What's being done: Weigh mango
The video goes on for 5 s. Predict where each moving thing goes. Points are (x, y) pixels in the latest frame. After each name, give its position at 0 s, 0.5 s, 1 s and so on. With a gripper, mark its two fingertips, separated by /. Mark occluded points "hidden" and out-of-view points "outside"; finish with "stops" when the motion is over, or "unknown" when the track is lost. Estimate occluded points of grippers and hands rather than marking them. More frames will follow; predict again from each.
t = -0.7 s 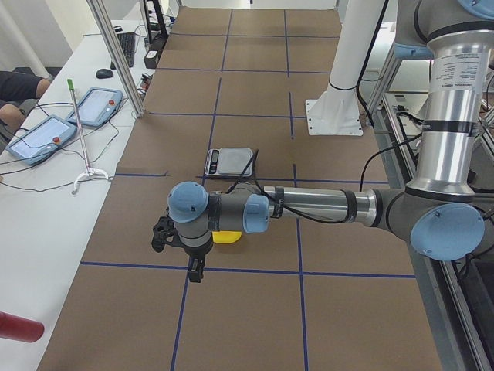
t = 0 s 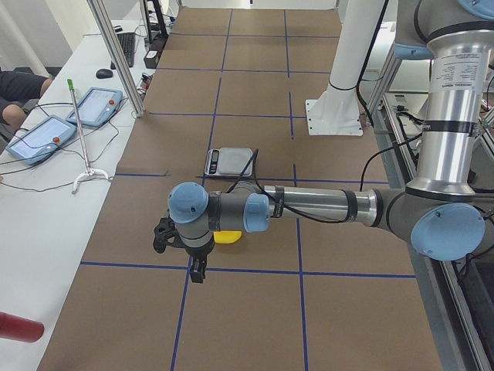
yellow mango: (226, 234) (226, 234) (226, 234) (226, 234) (226, 234) (226, 234) (227, 213) (228, 183) (230, 162) (232, 159) (234, 156)
black two-finger gripper: (197, 282)/(200, 271) (199, 272)/(201, 261) (202, 262)/(204, 250) (205, 251)/(208, 240) (209, 248)/(212, 236) (213, 247)/(216, 235) (218, 225)/(220, 213) (222, 193)/(224, 183) (225, 172)/(227, 162) (228, 168)/(229, 158) (230, 165)/(232, 155)

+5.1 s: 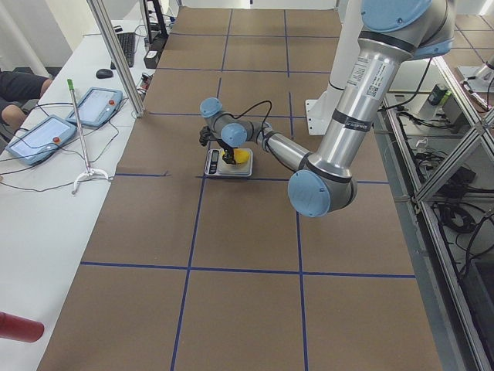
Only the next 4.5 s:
black two-finger gripper: (231, 164)/(232, 154) (226, 162)/(228, 153) (219, 168)/(221, 159) (209, 217)/(212, 206) (212, 257)/(215, 246) (216, 287)/(219, 274) (216, 290)/(218, 278) (213, 283)/(215, 271) (210, 277)/(212, 265) (209, 276)/(211, 264)

